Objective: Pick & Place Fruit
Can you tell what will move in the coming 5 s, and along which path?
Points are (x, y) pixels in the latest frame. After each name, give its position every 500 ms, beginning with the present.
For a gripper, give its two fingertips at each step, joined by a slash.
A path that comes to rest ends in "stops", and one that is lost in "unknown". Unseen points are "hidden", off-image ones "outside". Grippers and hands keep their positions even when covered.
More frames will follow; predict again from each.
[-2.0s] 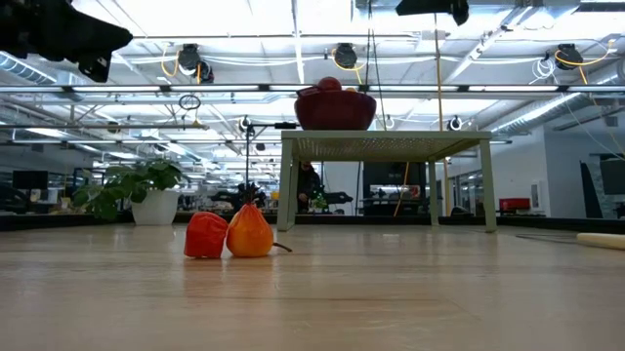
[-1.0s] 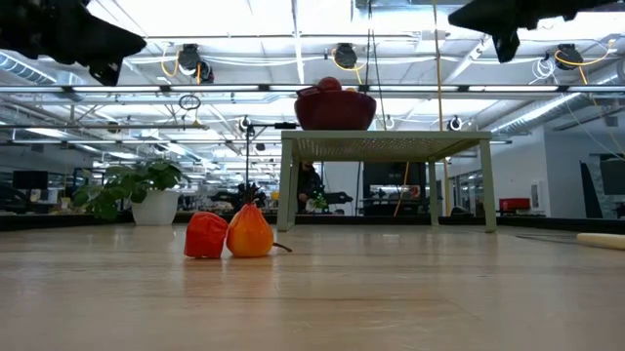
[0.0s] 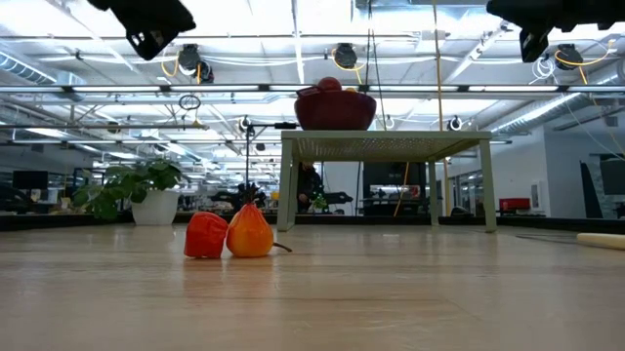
red wrinkled fruit: (205, 235) (205, 235) (205, 235) (205, 235) (205, 235) (205, 235) (203, 235) (204, 235) (200, 226) (210, 110) hidden
robot's left gripper: (193, 24)/(190, 19) (209, 18)/(206, 10) (211, 63)/(208, 53) (204, 124)/(204, 112) (219, 142)/(204, 108) (220, 192)/(208, 178) (218, 242)/(210, 245) (216, 253)/(204, 258) (206, 250)/(200, 252) (222, 124)/(219, 113) outside
robot's right gripper: (487, 10)/(487, 10) (482, 24)/(482, 24) (487, 25)/(487, 25) (491, 22)/(491, 22) stops

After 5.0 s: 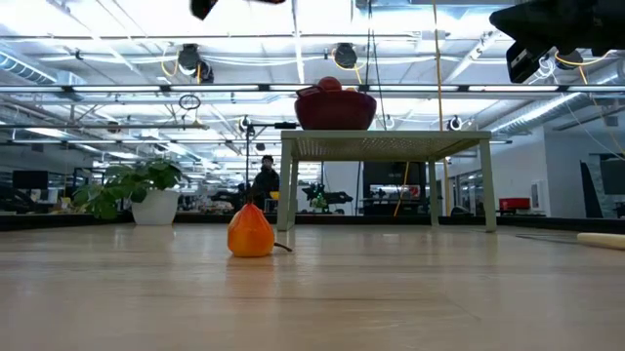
red wrinkled fruit: hidden (302, 1) (324, 10) (340, 24) (339, 38) (338, 48) (336, 53) (334, 62) (334, 62) (332, 66) (331, 69)
robot's left gripper: outside (309, 2)/outside (314, 10)/(320, 7) (346, 29)/(352, 28) (342, 52)/(348, 51) (341, 54)/(347, 53) (341, 60)/(346, 60) (340, 68)/(346, 69) (339, 70)/(345, 71) (337, 74)/(342, 75) (336, 75)/(341, 75)

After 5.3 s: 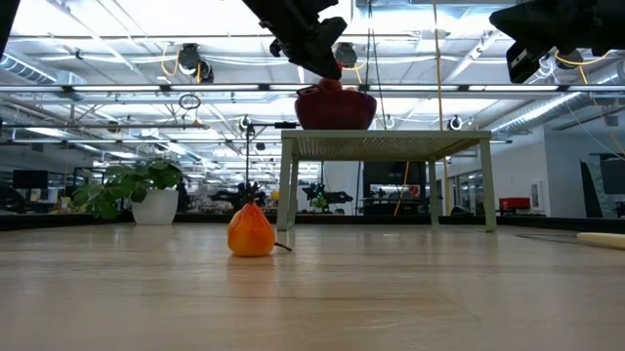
red wrinkled fruit: (330, 71) (331, 80) (331, 87) stops
robot's left gripper: (335, 75)/(341, 76) (335, 75)/(340, 76) (330, 80)/(340, 82) (334, 67)/(344, 68) (327, 20)/(334, 17) outside (283, 14)/(283, 10) (271, 111)/(268, 98) (254, 183)/(238, 183) (265, 196)/(241, 203) (269, 222)/(238, 233)

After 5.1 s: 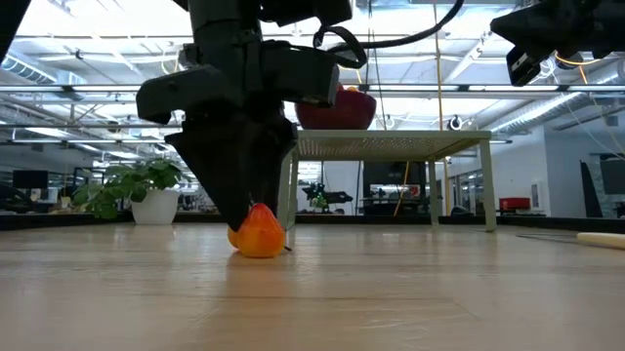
yellow-orange pear: (249, 234) (251, 233) (252, 233) (254, 232) (255, 201) (256, 169) (270, 104) (300, 49) (328, 44) (345, 70) (343, 84)
robot's left gripper: (271, 221)/(240, 233) (270, 231)/(238, 244) (274, 242)/(243, 258) (271, 247)/(245, 260) (263, 252)/(246, 260) (258, 215)/(247, 220) (277, 114)/(276, 114) (305, 54)/(310, 53) (330, 38)/(338, 37) (350, 65)/(358, 68) (342, 84)/(347, 89)

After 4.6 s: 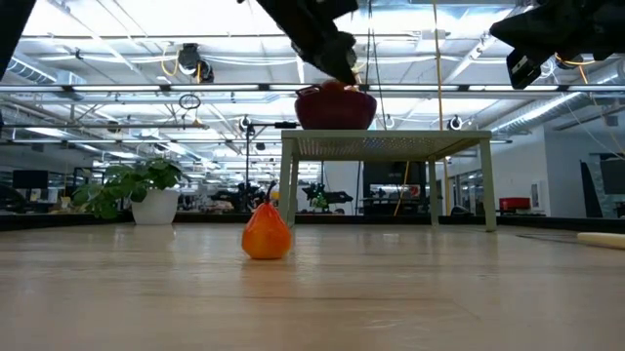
yellow-orange pear: (348, 77) (342, 85) (337, 92) stops
robot's left gripper: (350, 75)/(357, 78) (341, 85)/(346, 91) (339, 86)/(345, 94) (341, 77)/(348, 87) (326, 8)/(336, 8) outside outside outside (256, 112)/(273, 95) (225, 165)/(272, 145) (232, 201)/(280, 191)

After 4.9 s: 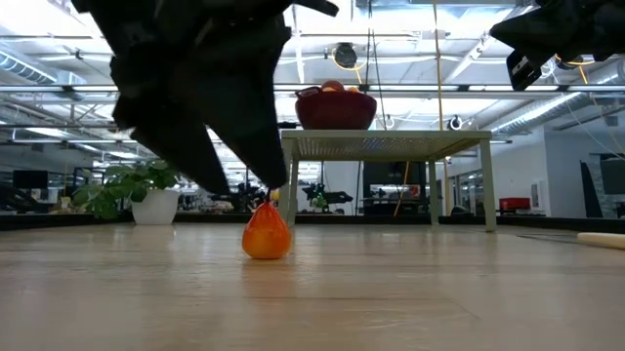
orange-red pear: (266, 233) (266, 233) (266, 233) (264, 233) (257, 230) (249, 228) (250, 212) (282, 139) (315, 67) (333, 31) (332, 48)
robot's left gripper: (227, 195)/(277, 183) (230, 219)/(272, 221) (249, 217)/(290, 221) (256, 238)/(298, 248) (254, 248)/(293, 262) (258, 258)/(277, 266) (271, 223)/(285, 222) (337, 9)/outside outside (338, 41)/(348, 36) (336, 53)/(345, 50)

